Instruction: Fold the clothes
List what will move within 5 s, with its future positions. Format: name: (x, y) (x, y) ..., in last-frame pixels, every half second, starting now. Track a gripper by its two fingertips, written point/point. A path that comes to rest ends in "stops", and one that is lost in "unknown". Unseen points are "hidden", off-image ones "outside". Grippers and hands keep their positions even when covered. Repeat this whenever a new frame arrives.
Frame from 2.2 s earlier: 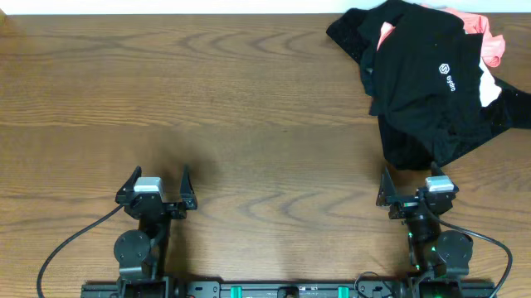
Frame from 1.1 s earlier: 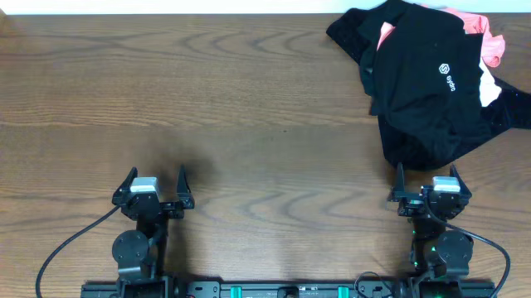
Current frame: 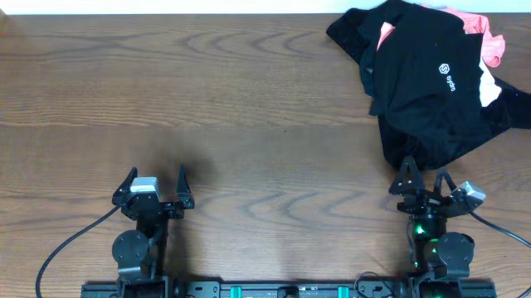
black shirt with white logo: (425, 79) (425, 79) (425, 79) (425, 79) (424, 78) (424, 77) (425, 76) (426, 75) (430, 71) (370, 91) (293, 116)
robot's right gripper: (410, 156)/(441, 168) (403, 140)/(437, 153) (426, 66)/(467, 84) (464, 62)/(498, 85) (439, 73)/(467, 92) (435, 64)/(453, 74) (441, 49)/(458, 59) (449, 52)/(449, 52) outside (260, 18)/(260, 18) (279, 12)/(312, 5)

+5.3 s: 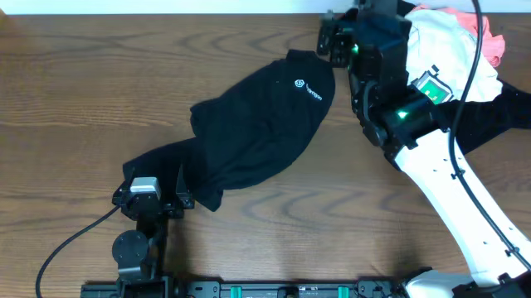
black shirt with white logo: (247, 131) (247, 131) (247, 131) (247, 131) (247, 131) (246, 124) (245, 117) (252, 105) (280, 86) (279, 115) (255, 133)
pink garment: (448, 40) (448, 40) (448, 40) (457, 37) stops
plain black garment: (426, 92) (426, 92) (426, 92) (435, 93) stops
robot's right gripper: (330, 17)/(383, 18) (403, 54)/(407, 55) (378, 72)/(378, 72) (405, 87)/(405, 87) (366, 37)/(394, 40) (288, 83)/(318, 79) (301, 89)/(301, 89) (286, 20)/(286, 20) (271, 87)/(271, 87) (300, 74)/(300, 74) (223, 88)/(226, 37)

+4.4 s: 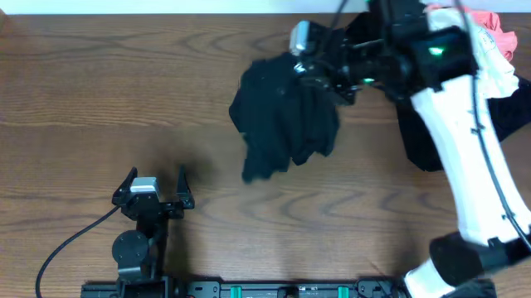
black shirt with white logo: (284, 112) (260, 130) (237, 147) (222, 158) (222, 158) (222, 158) (222, 158) (222, 158) (250, 125) (261, 112) (261, 112)
robot's right gripper: (299, 75)/(299, 75) (231, 85)/(230, 58) (281, 91)/(312, 60) (280, 110)/(301, 95) (264, 113)/(276, 104) (266, 114)/(285, 101) (268, 120)/(282, 111) (276, 114)/(276, 114) (313, 44)/(331, 40) (312, 76)/(341, 66) (316, 111)/(342, 98)

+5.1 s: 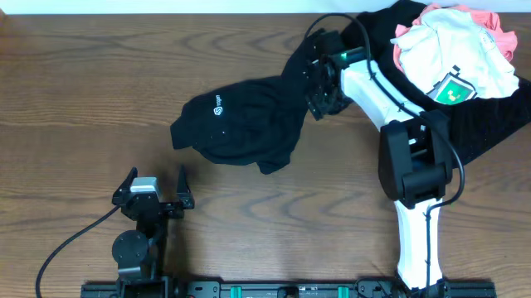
black shirt with white logo: (261, 112) (261, 112) (261, 112) (264, 112) (272, 112) (281, 119) (285, 121) stops
robot's left gripper: (139, 169)/(183, 167) (139, 169)/(183, 167) (139, 169)/(183, 167) (139, 169)/(183, 167) (139, 169)/(183, 167) (139, 169)/(183, 167) (139, 169)/(183, 167) (161, 165)/(201, 170) (166, 115)/(204, 117) (181, 115)/(212, 112) (191, 123)/(220, 119)
robot's right gripper: (317, 110)/(342, 98) (334, 97)/(357, 89) (328, 105)/(345, 102) (336, 101)/(337, 101) (354, 97)/(354, 97) (357, 97)/(371, 93) (341, 99)/(384, 91) (343, 94)/(388, 85) stops

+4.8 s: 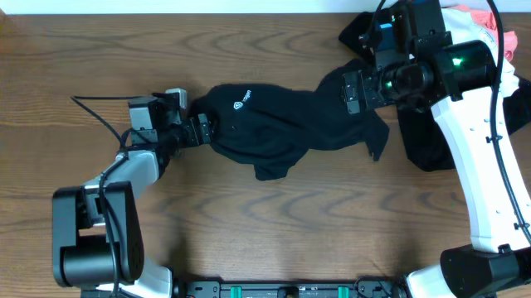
black shirt with white logo: (287, 121) (288, 121) (291, 119) (276, 116) (248, 112) (241, 111) (240, 111) (240, 111) (235, 116) (221, 132) (217, 136)
robot's left gripper: (187, 124)/(217, 120) (200, 128)/(228, 125) (219, 117)/(220, 117) (191, 94)/(192, 93) (143, 86)/(152, 83) (132, 113)/(157, 107) (181, 158)/(203, 154) (195, 160)/(214, 156) (202, 172)/(203, 171) (165, 179)/(166, 179) (163, 186)/(164, 186)
robot's right gripper: (342, 94)/(387, 85) (342, 93)/(386, 84) (342, 93)/(386, 84) (342, 92)/(386, 83) (341, 91)/(386, 82) (341, 88)/(386, 79) (341, 88)/(385, 78) (340, 87)/(385, 77) (340, 86)/(385, 76) (339, 86)/(383, 76) (266, 68)/(297, 42)

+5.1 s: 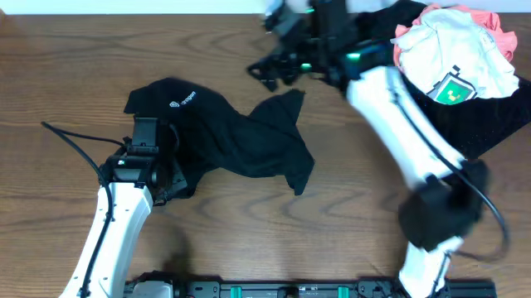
black shirt with white logo: (217, 136) (217, 136) (217, 136) (217, 137) (221, 133) (231, 123) (239, 114) stops
robot's left gripper: (163, 186)/(164, 186) (163, 188)/(164, 187) (163, 189)/(164, 188) (163, 189)/(164, 188) (164, 192)/(165, 191) (167, 200)/(168, 199) (153, 187)/(171, 178) (170, 142)/(184, 137) (241, 170)/(251, 172) (269, 174)/(284, 176) (271, 176)/(286, 176)
robot's right gripper: (246, 69)/(272, 42) (201, 94)/(217, 74) (194, 110)/(209, 93) (206, 108)/(206, 108) (224, 93)/(224, 93) (262, 63)/(262, 63) (261, 31)/(289, 22) (313, 66)/(315, 66) (316, 76)/(329, 74) (305, 94)/(316, 94) (302, 84)/(302, 84)

